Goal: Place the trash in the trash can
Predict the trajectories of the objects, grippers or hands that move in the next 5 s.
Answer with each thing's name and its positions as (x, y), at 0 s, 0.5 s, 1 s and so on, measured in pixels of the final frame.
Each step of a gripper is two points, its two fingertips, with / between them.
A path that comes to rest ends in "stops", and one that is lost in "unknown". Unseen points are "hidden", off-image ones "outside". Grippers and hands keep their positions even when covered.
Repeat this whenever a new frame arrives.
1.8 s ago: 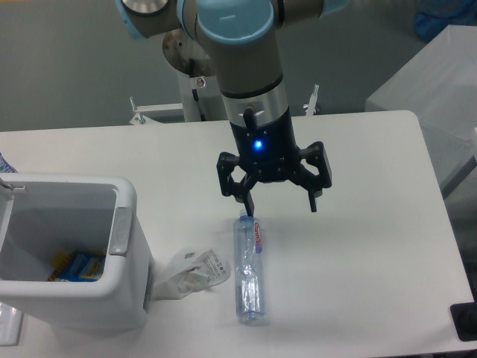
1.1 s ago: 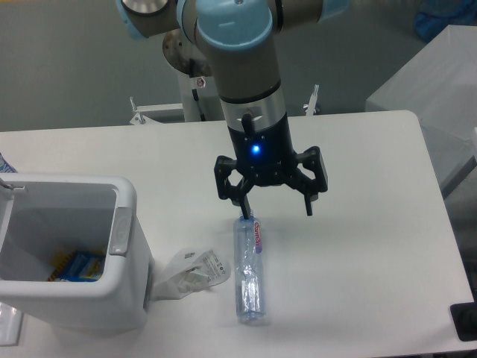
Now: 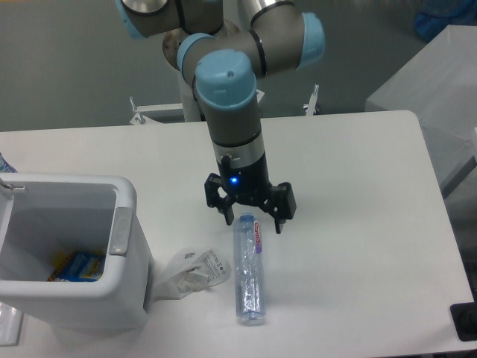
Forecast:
crumpled white plastic wrapper: (192, 274) (192, 274) (192, 274) (192, 274) (193, 278) (196, 284) (200, 284) (204, 270) (174, 264) (140, 257) (94, 245)
gripper: (279, 229)/(234, 222) (254, 238)/(220, 217) (228, 259)/(198, 237) (214, 267)/(183, 245) (211, 270)/(189, 254) (201, 263)/(201, 263) (203, 261)/(203, 261) (206, 246)/(206, 246) (215, 250)/(215, 250) (202, 238)/(202, 238) (101, 209)/(101, 209)

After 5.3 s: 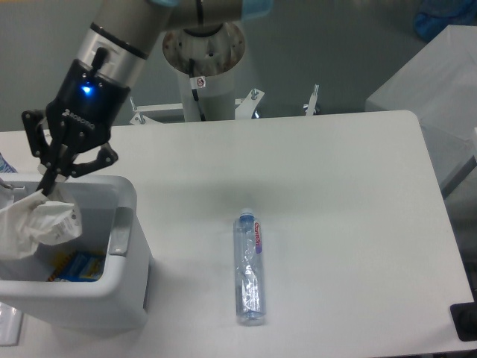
crumpled white plastic wrapper: (36, 225) (46, 232) (70, 250) stops
gripper: (40, 190)/(40, 190) (52, 199)/(26, 185) (95, 200)/(43, 176) (250, 217)/(193, 213) (291, 256)/(243, 263) (285, 276)/(241, 282) (277, 302)/(234, 307) (271, 304)/(229, 306) (270, 307)/(229, 308) (265, 308)/(234, 309) (261, 308)/(237, 309)

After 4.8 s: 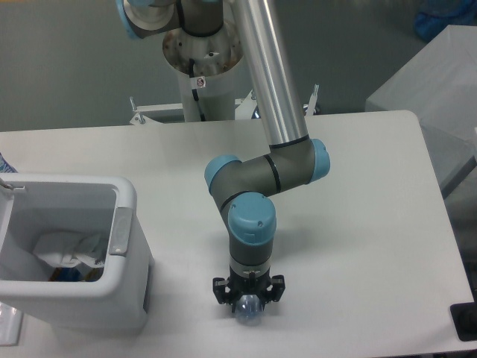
clear plastic bottle: (248, 268) (248, 265) (255, 263) (257, 257) (184, 234) (83, 233) (36, 245) (37, 251) (39, 259) (43, 268) (69, 259)
gripper: (261, 308)/(236, 309) (261, 308)/(237, 309) (283, 314)/(254, 318) (293, 300)/(257, 310) (208, 279)/(161, 281) (85, 279)/(35, 274) (20, 299)/outside (29, 307)/outside (36, 308)/outside (41, 310)/outside (54, 287)/(1, 277)

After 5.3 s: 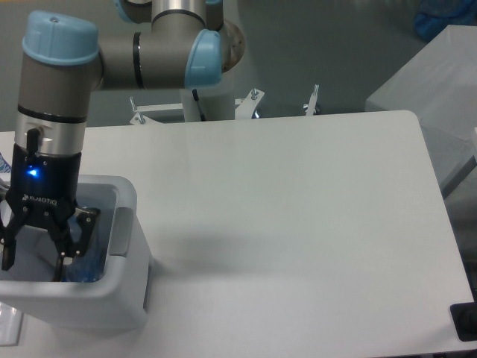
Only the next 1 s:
gripper: (59, 279)/(7, 270) (75, 258)/(8, 244) (174, 247)/(104, 239)

